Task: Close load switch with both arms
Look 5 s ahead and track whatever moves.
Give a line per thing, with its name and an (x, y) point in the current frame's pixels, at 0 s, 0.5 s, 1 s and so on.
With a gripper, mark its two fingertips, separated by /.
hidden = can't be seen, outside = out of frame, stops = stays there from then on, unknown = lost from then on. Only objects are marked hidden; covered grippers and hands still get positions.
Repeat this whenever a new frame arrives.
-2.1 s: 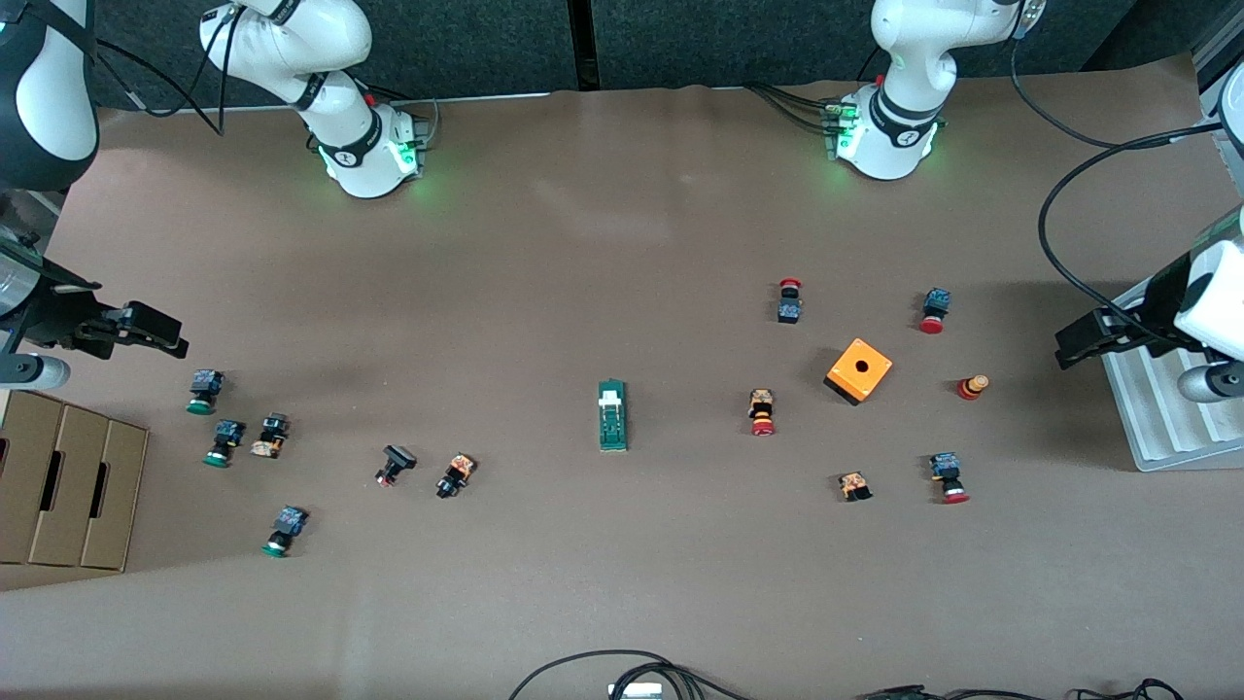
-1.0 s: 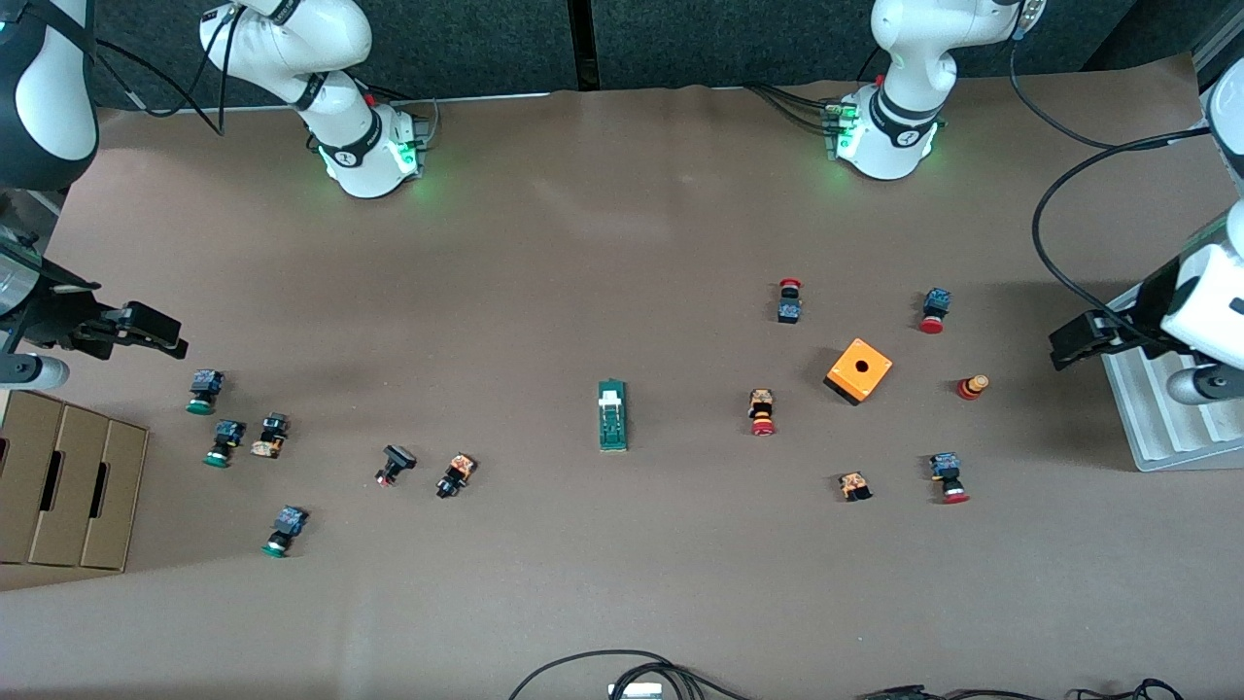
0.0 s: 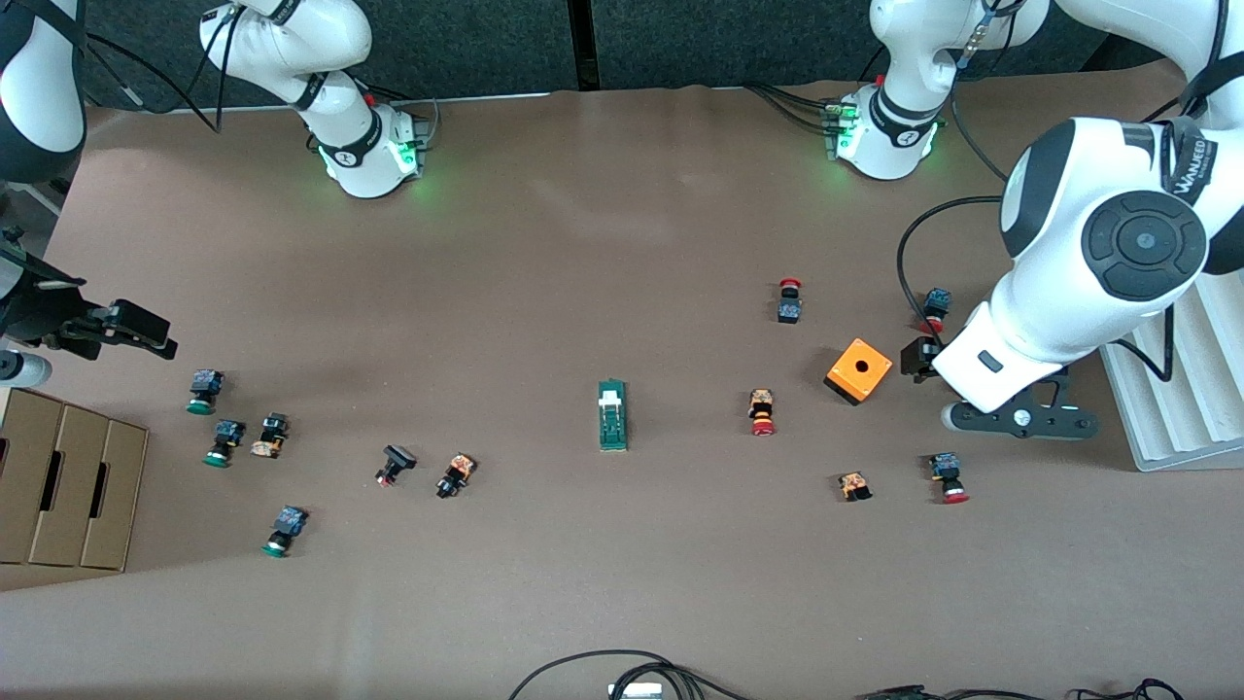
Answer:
robot's left gripper: (921, 377)/(999, 381) (851, 358)/(927, 369) (764, 364)/(839, 377) (643, 373)/(710, 375) (586, 389)/(647, 386) (574, 408)/(631, 403) (572, 416)/(625, 414) (580, 414)/(632, 413) (589, 402)/(639, 399) (582, 390)/(632, 386) (584, 392)/(633, 390)
robot's right gripper: (101, 354)/(171, 354) (134, 358)/(203, 360) (233, 383)/(289, 402) (320, 402)/(364, 439) (401, 407)/(431, 456) (455, 408)/(472, 466) (492, 419)/(502, 480) (504, 434)/(512, 494) (512, 436)/(521, 496) (528, 436)/(539, 494) (536, 434)/(547, 492)

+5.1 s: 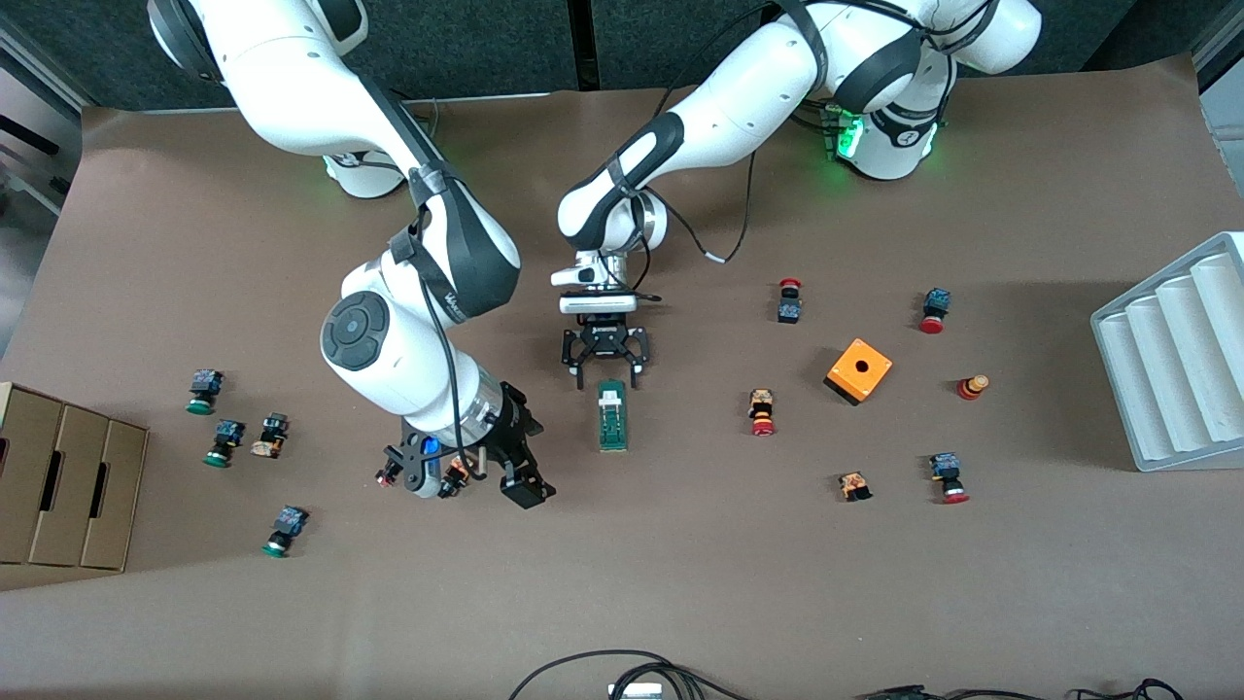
robot's right gripper: (538, 434)/(548, 492) (549, 433)/(561, 489) (567, 424)/(578, 479) (582, 408)/(592, 461) (587, 389)/(599, 439) (600, 377)/(611, 422) (603, 380)/(612, 420) (607, 388)/(614, 416) stops

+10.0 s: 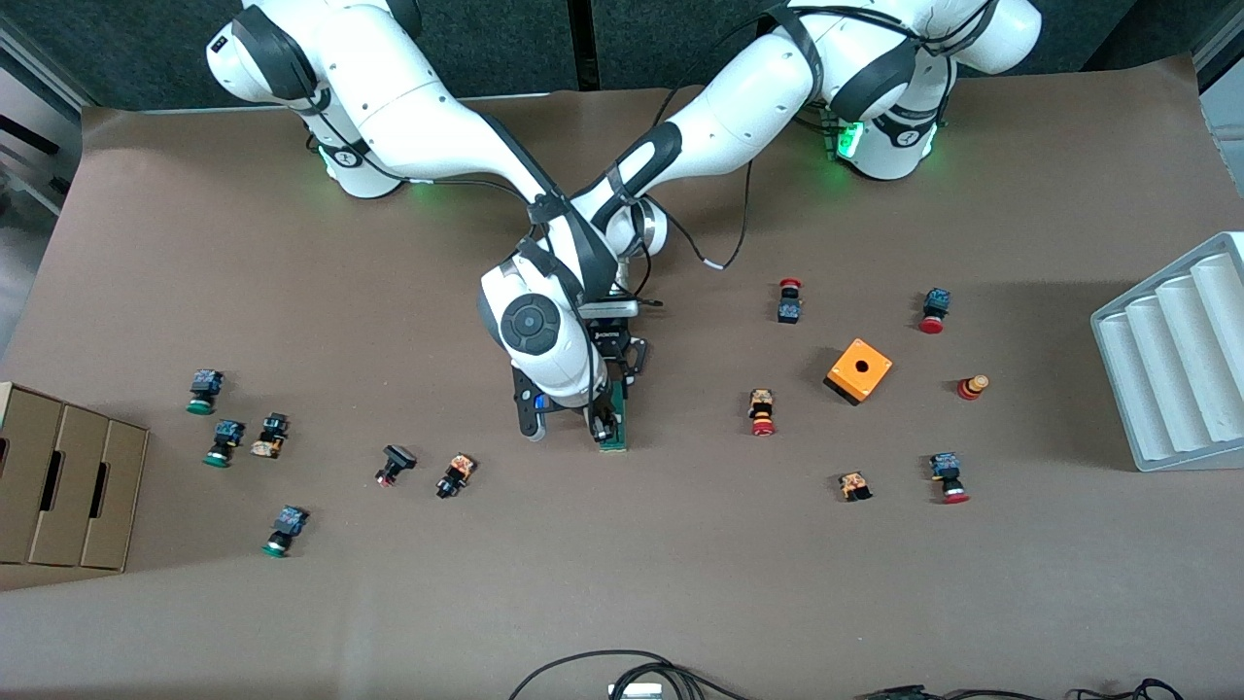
robot's right gripper: (609, 412)/(611, 421) (608, 418)/(610, 427) (610, 420)/(611, 429) (611, 427)/(612, 436) (611, 430)/(612, 439) (611, 436)/(612, 444) (611, 440)/(613, 448) (611, 443)/(613, 452) (611, 443)/(613, 452) (611, 442)/(613, 454) (576, 431)/(585, 478)

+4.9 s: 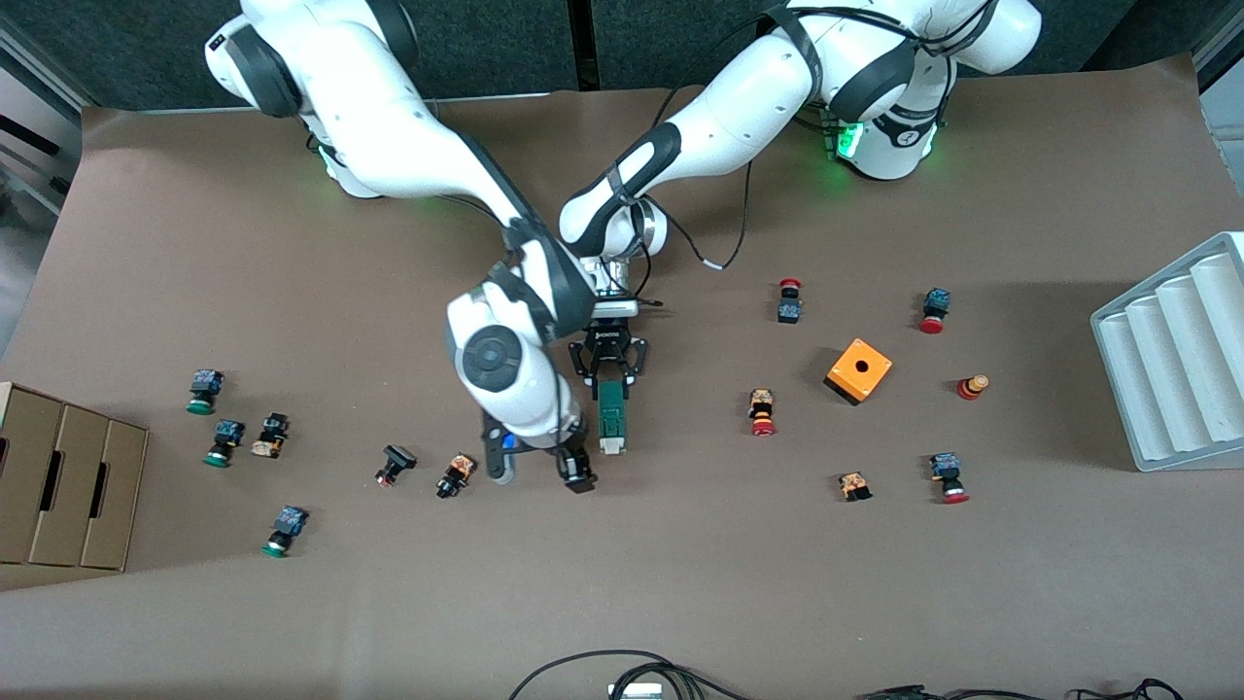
robot's left gripper: (598, 403)/(625, 402) (597, 403)/(626, 401) (589, 398)/(637, 396) (587, 395)/(636, 390) (572, 384)/(623, 380) (554, 355)/(611, 351) (561, 329)/(628, 328) (602, 316)/(682, 325) (720, 355)/(807, 367) (896, 409)/(984, 417) (974, 412)/(1054, 407)
robot's right gripper: (583, 434)/(590, 477) (482, 407)/(508, 460) (322, 354)/(364, 392) (130, 311)/(187, 323) (70, 318)/(140, 316) (65, 322)/(136, 320) (67, 334)/(138, 331) (72, 336)/(143, 333) (79, 339)/(151, 335) stops

